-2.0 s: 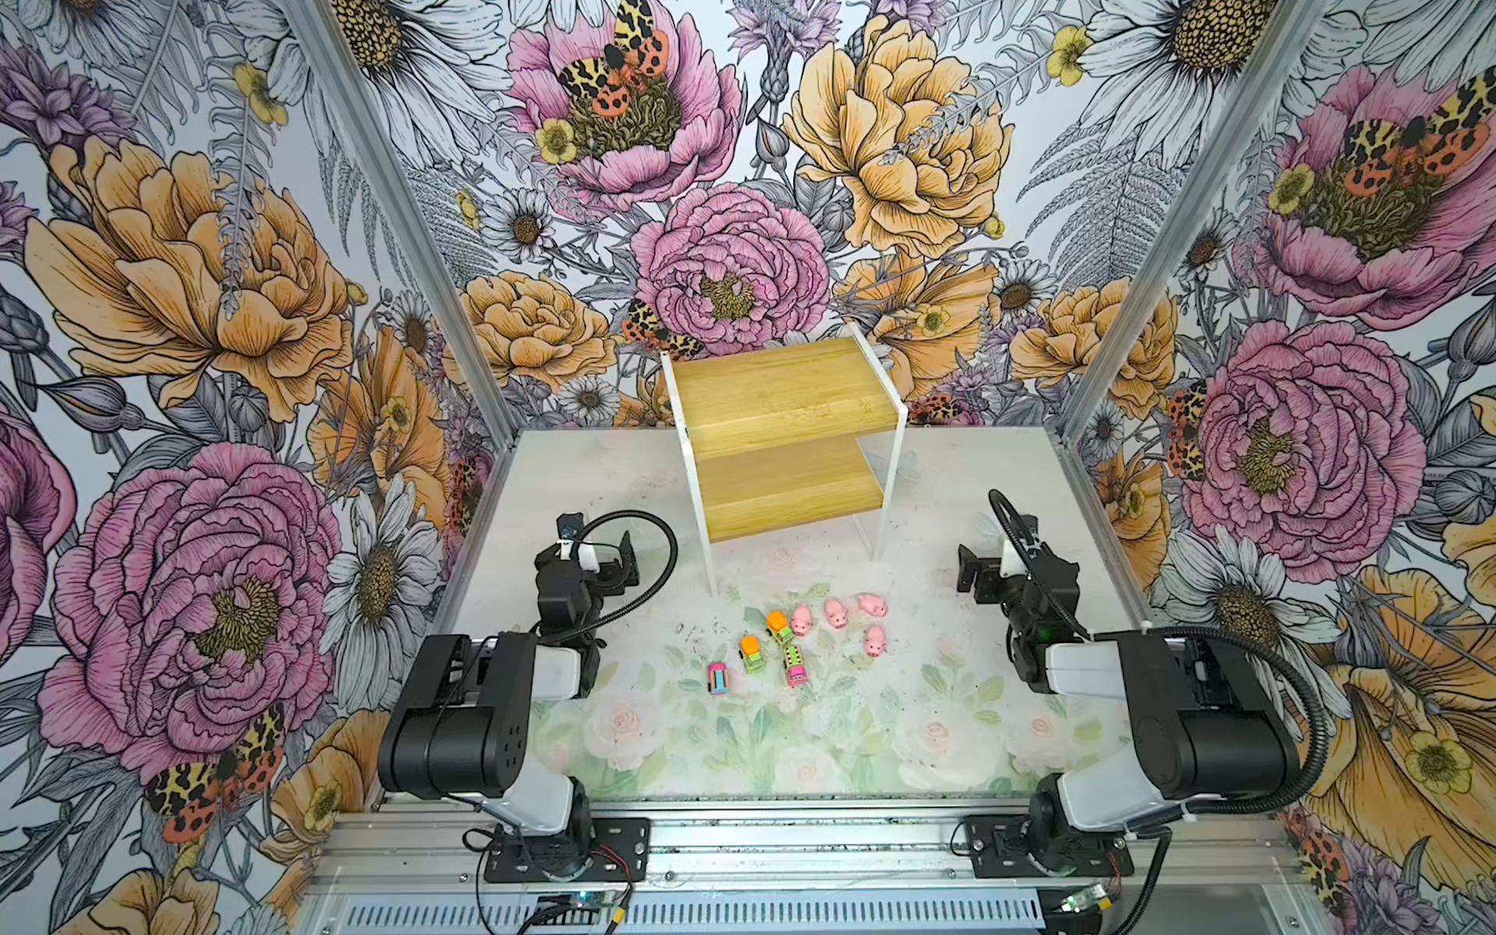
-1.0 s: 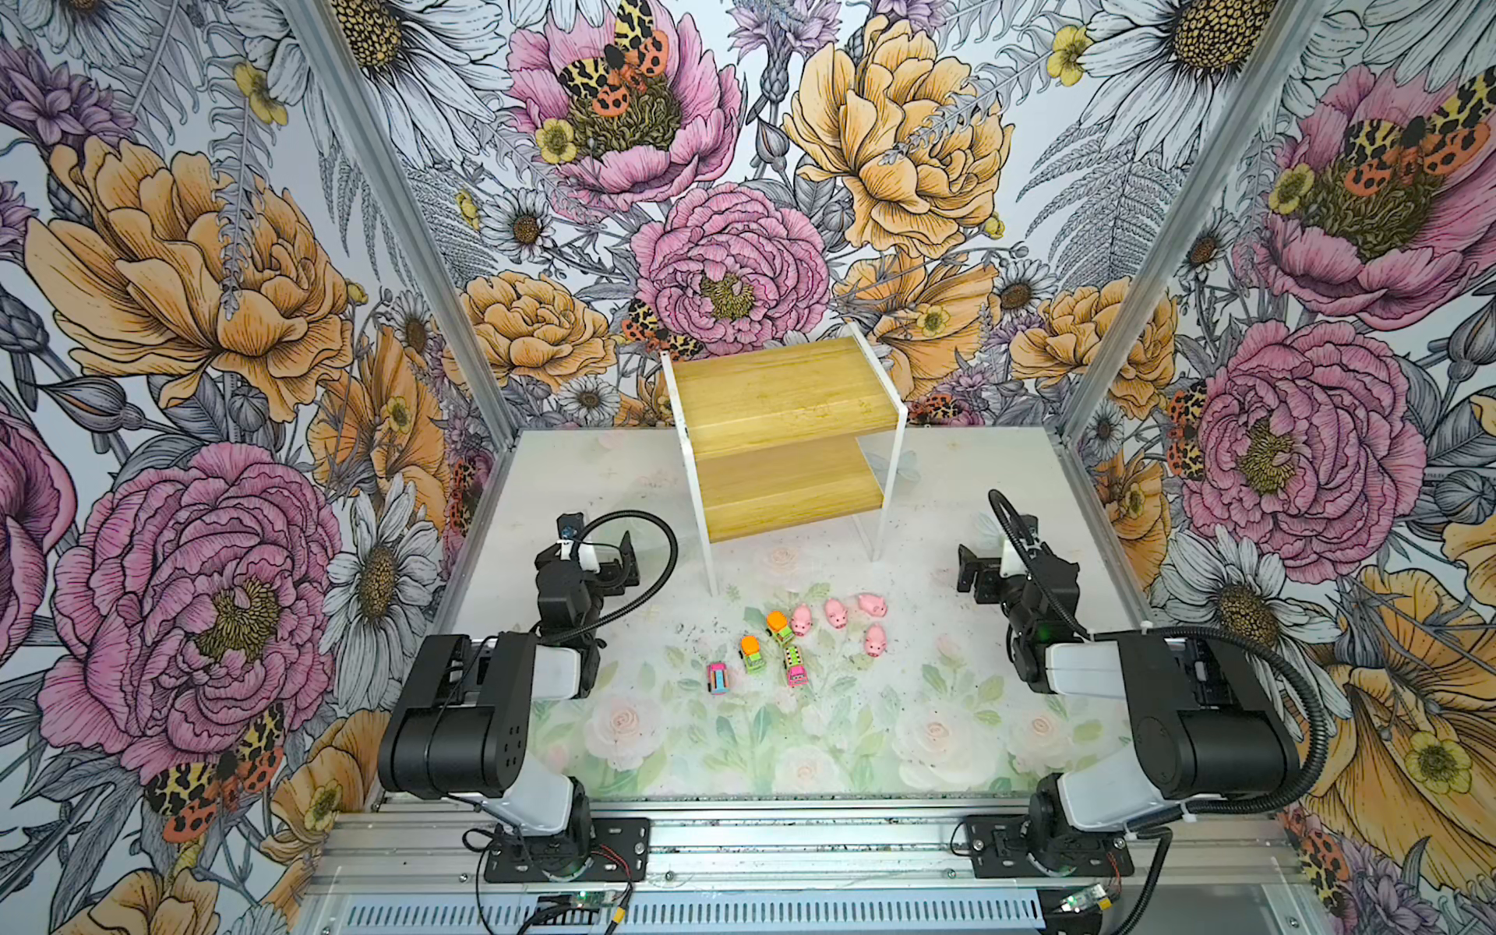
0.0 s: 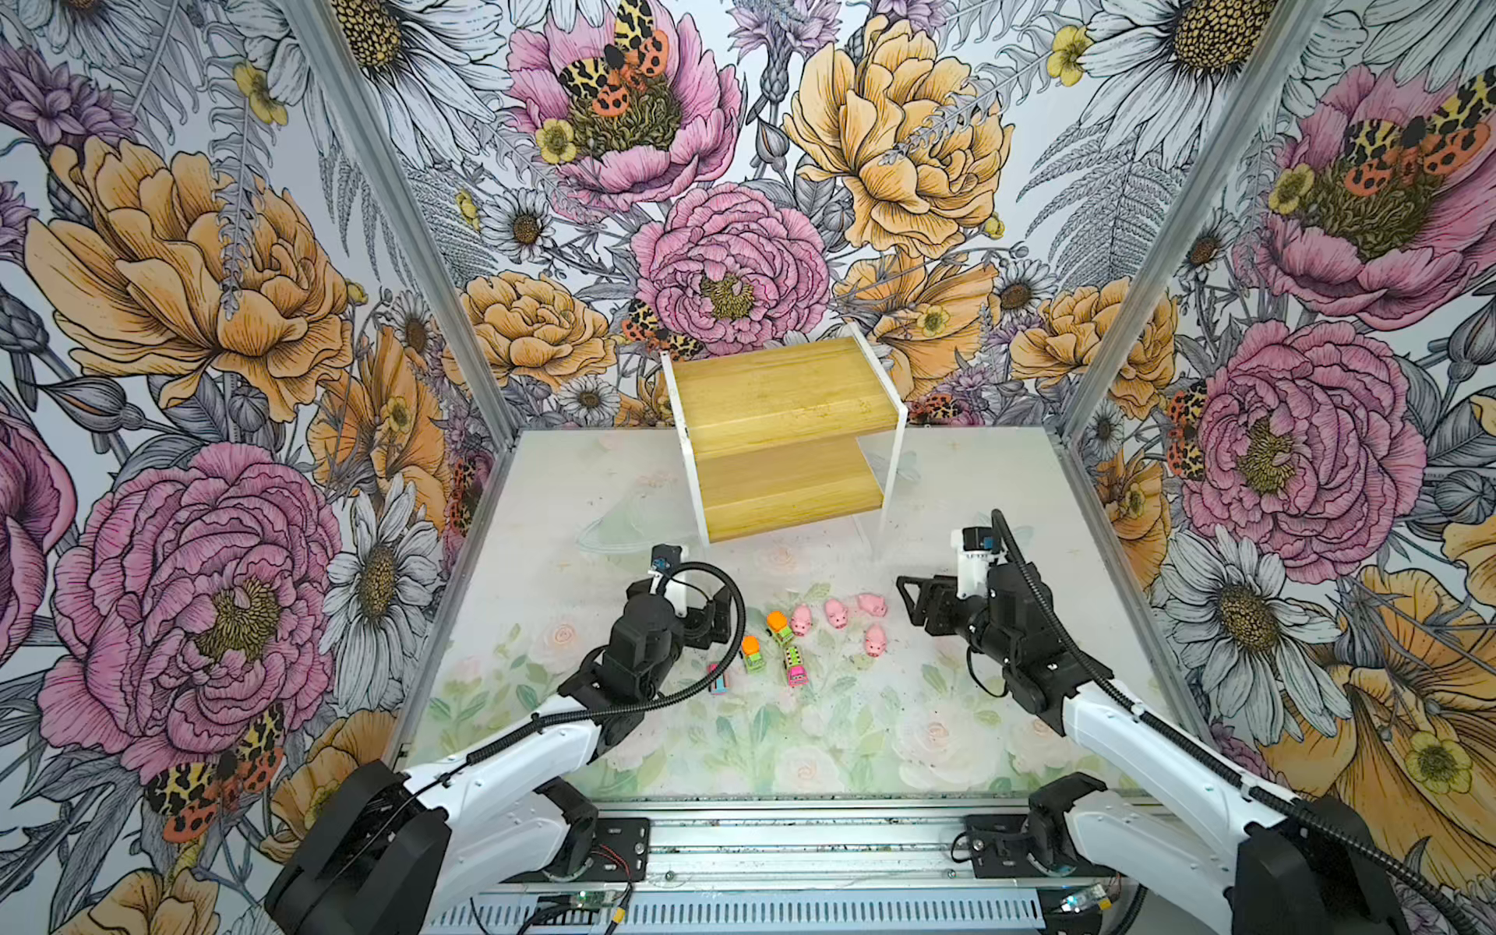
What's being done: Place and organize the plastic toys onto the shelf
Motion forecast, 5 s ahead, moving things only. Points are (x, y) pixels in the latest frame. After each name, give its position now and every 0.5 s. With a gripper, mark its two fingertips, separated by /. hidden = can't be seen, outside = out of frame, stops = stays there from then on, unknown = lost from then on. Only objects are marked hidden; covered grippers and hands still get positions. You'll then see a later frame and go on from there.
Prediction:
pink toy pig: (874, 638) (874, 638) (874, 638) (874, 638) (874, 638) (872, 624) (858, 528) (844, 500) (845, 493) stops
robot's left gripper: (670, 575)/(730, 585) (648, 605)/(709, 605) (636, 620)/(696, 614) (640, 625)/(700, 620) (644, 622)/(704, 618) stops
robot's right gripper: (899, 581)/(933, 581) (871, 639)/(899, 639) (870, 649)/(894, 649) (865, 642)/(882, 643) (868, 641)/(878, 641) (864, 632)/(874, 630) (849, 539)/(859, 536) (838, 513)/(847, 509) (838, 503)/(847, 499) (840, 500)/(851, 495) (838, 495)/(856, 486)

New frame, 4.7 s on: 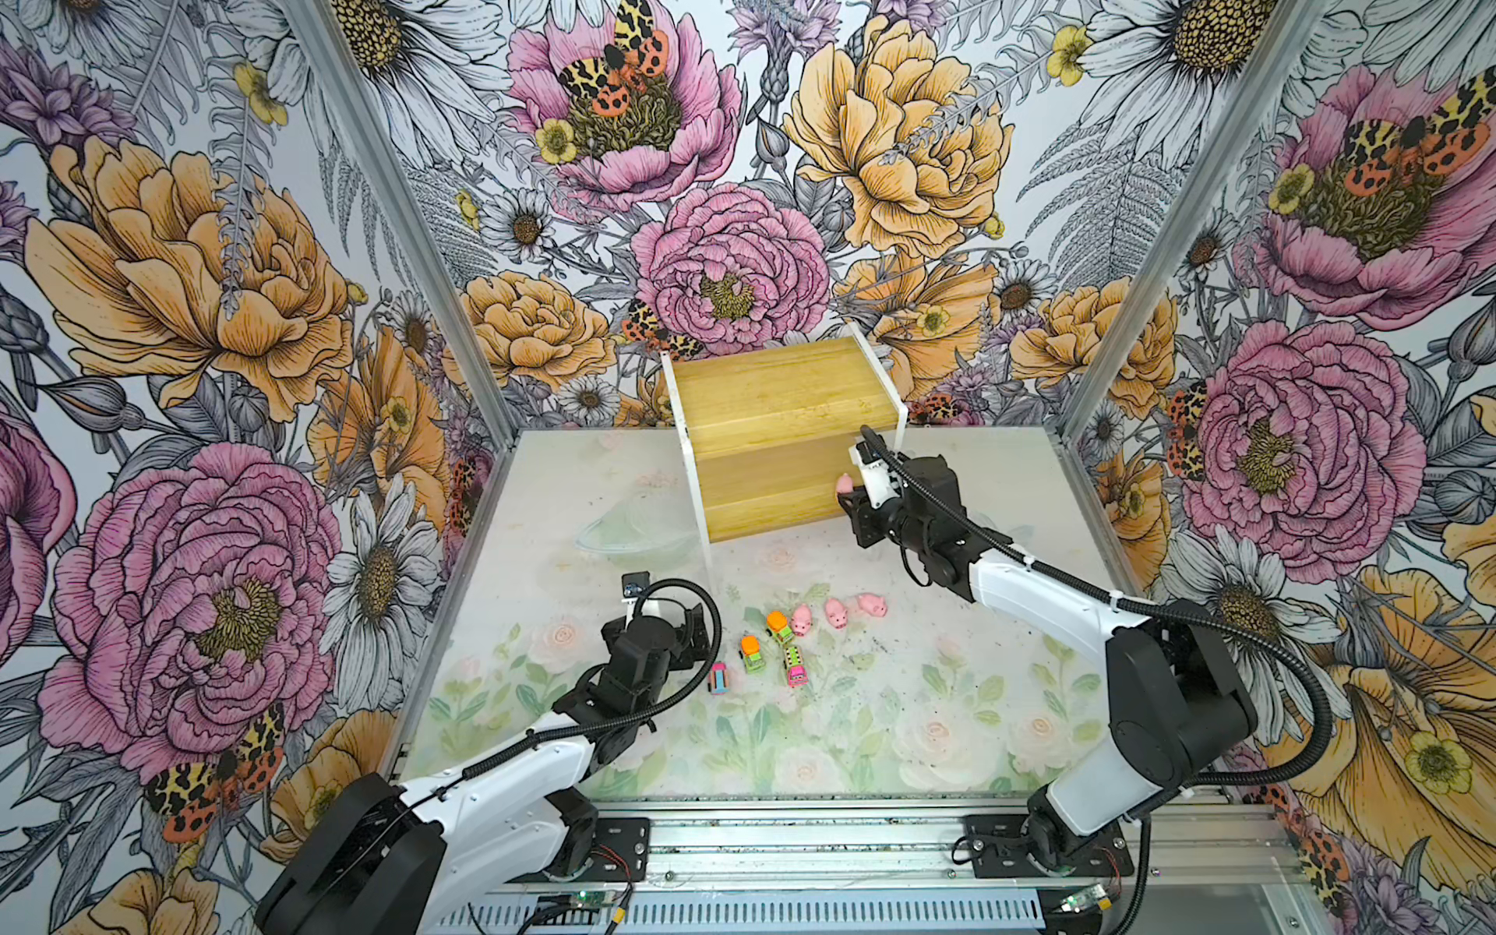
pink toy pig: (872, 603) (872, 603) (872, 603) (872, 603) (872, 603) (872, 603) (872, 602) (871, 598) (861, 568) (830, 516) (802, 496)
robot's right gripper: (841, 497)/(852, 492) (834, 498)/(857, 487) (851, 505)/(888, 487) (875, 614)/(904, 603) (863, 602)/(890, 592) (865, 606)/(889, 600) (862, 608)/(885, 603) (863, 604)/(877, 601) (864, 581)/(877, 577) (822, 513)/(834, 509) (794, 505)/(806, 502)

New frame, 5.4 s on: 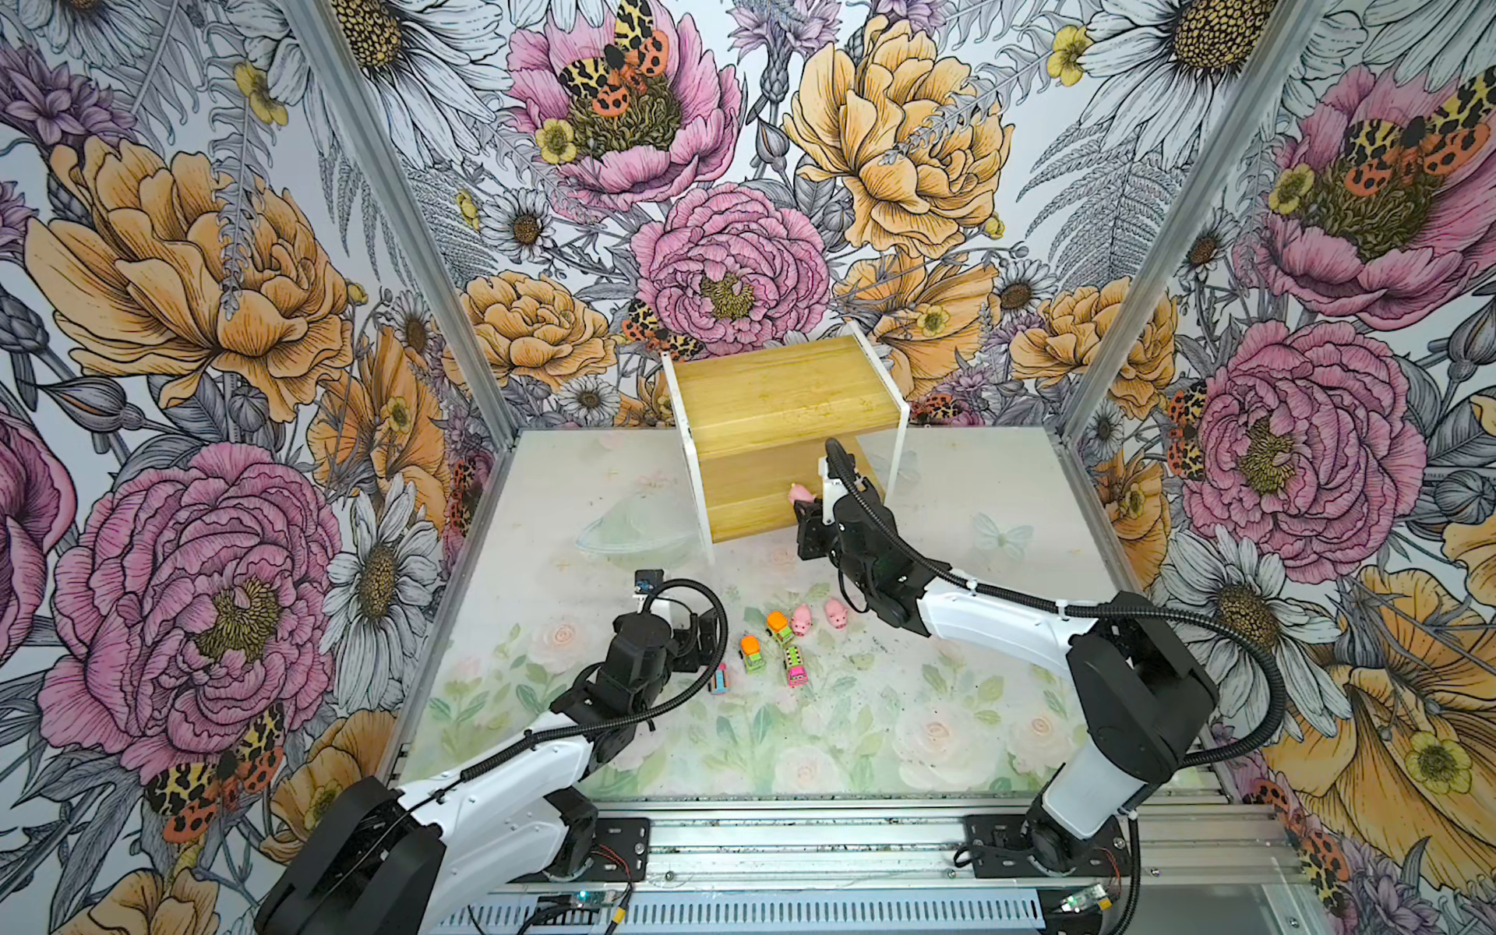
pink toy pig: (834, 612) (834, 612) (834, 612) (834, 612) (834, 612) (834, 611) (825, 589) (806, 550) (788, 510) (763, 502) (762, 498)
robot's right gripper: (796, 504)/(810, 503) (796, 501)/(810, 500) (789, 502)/(815, 499) (802, 554)/(839, 540) (831, 624)/(864, 610) (827, 618)/(857, 607) (827, 615)/(845, 608) (823, 603)/(837, 597) (784, 521)/(799, 514) (752, 513)/(768, 507) (754, 504)/(771, 500)

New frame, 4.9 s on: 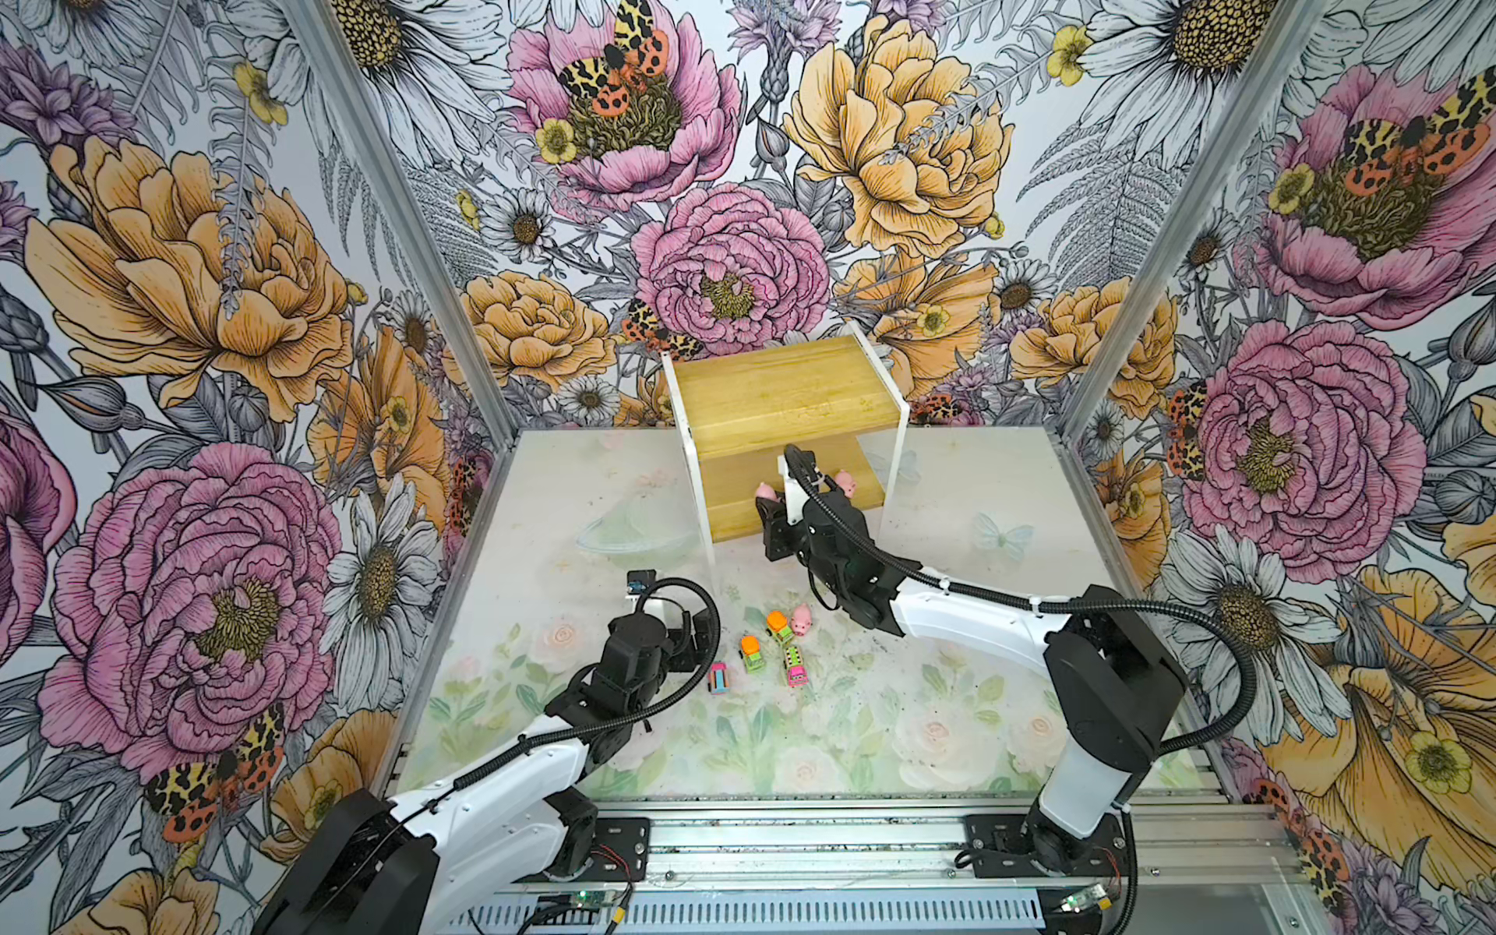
robot's right gripper: (757, 501)/(774, 497) (749, 511)/(766, 507) (747, 509)/(770, 504) (750, 520)/(785, 509) (799, 597)/(833, 578) (800, 622)/(829, 606) (792, 624)/(819, 610) (797, 622)/(820, 611) (806, 626)/(829, 615) (801, 620)/(819, 611) (803, 618)/(814, 612)

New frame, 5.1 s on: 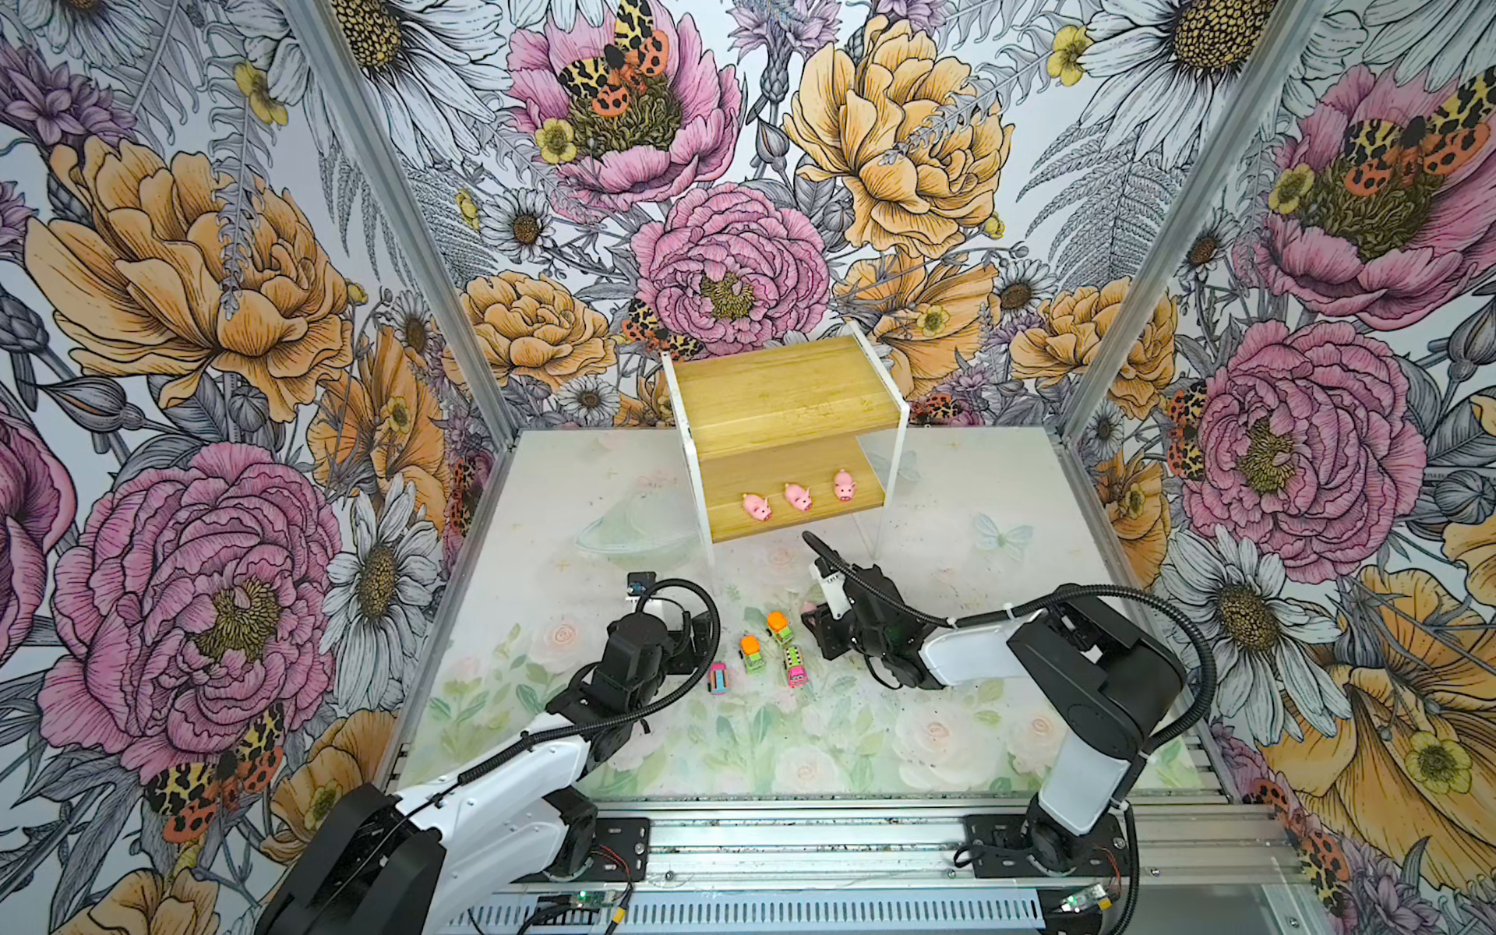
pink toy pig: (809, 610) (778, 547) (739, 519) (722, 520) stops
robot's right gripper: (803, 619)/(814, 613) (770, 555)/(781, 549) (731, 528)/(743, 521) (718, 525)/(731, 519) (716, 519)/(730, 514) (707, 511)/(721, 506) (705, 512)/(718, 508) (704, 512)/(725, 505) (706, 520)/(735, 509) (726, 556)/(759, 538) (779, 638)/(805, 618)

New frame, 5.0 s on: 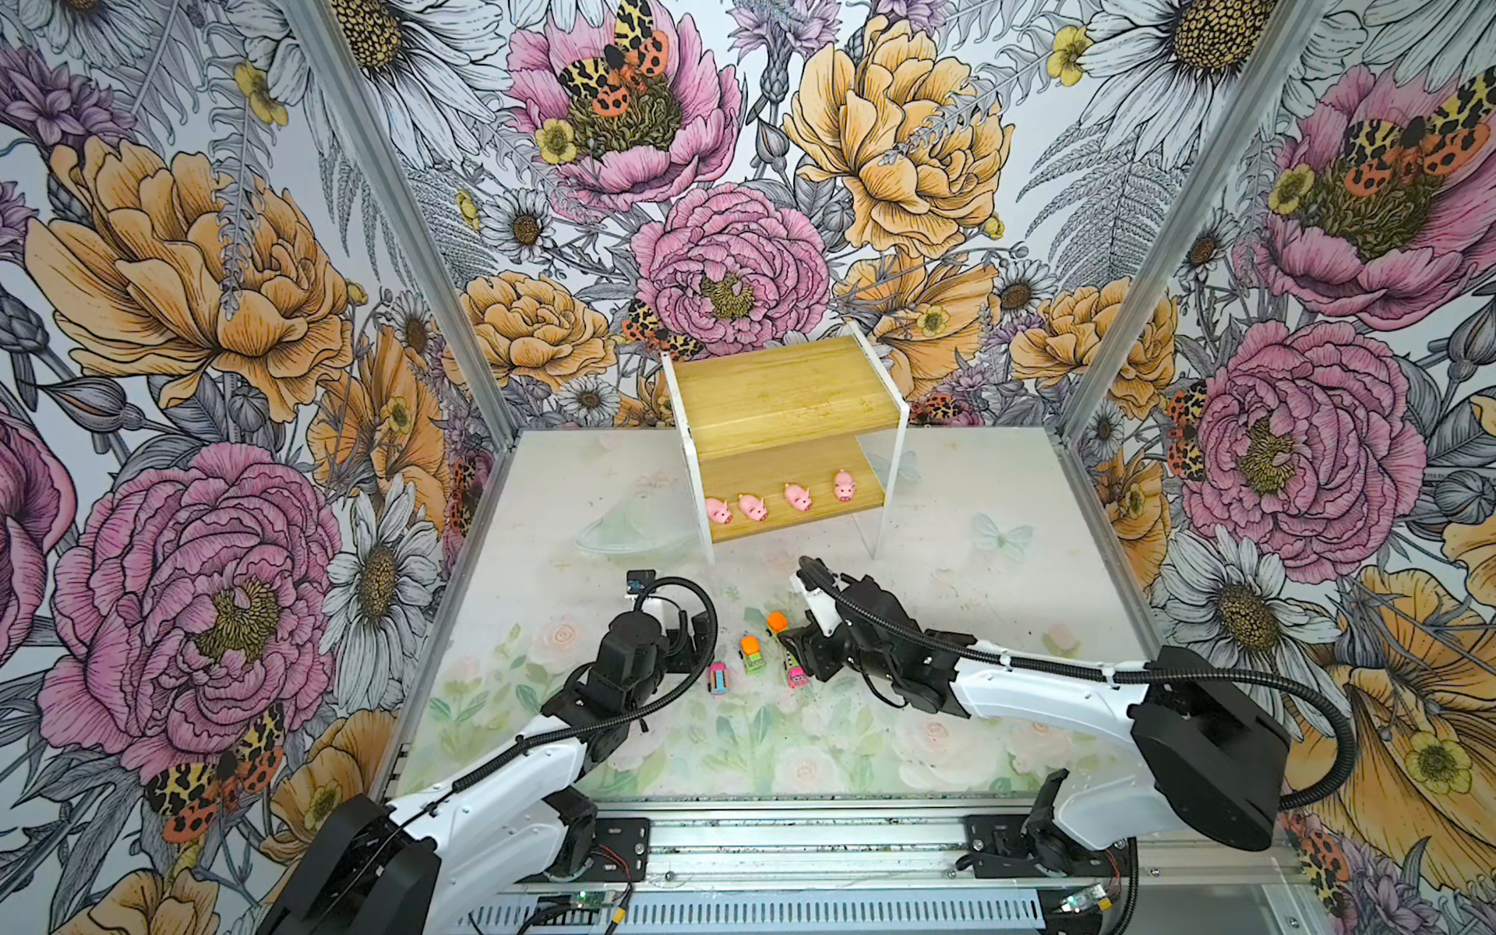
pink and green toy truck: (795, 666) (795, 666) (795, 666) (795, 661) (798, 625) (811, 506) (844, 383) (860, 347) (848, 365) (838, 374) (834, 379)
robot's right gripper: (779, 637)/(805, 618) (783, 659)/(806, 643) (784, 672)/(804, 660) (786, 671)/(798, 663) (788, 636)/(801, 628) (801, 518)/(815, 509) (832, 379)/(849, 372) (855, 351)/(873, 349) (841, 374)/(858, 372) (827, 387)/(843, 385) (827, 387)/(842, 385)

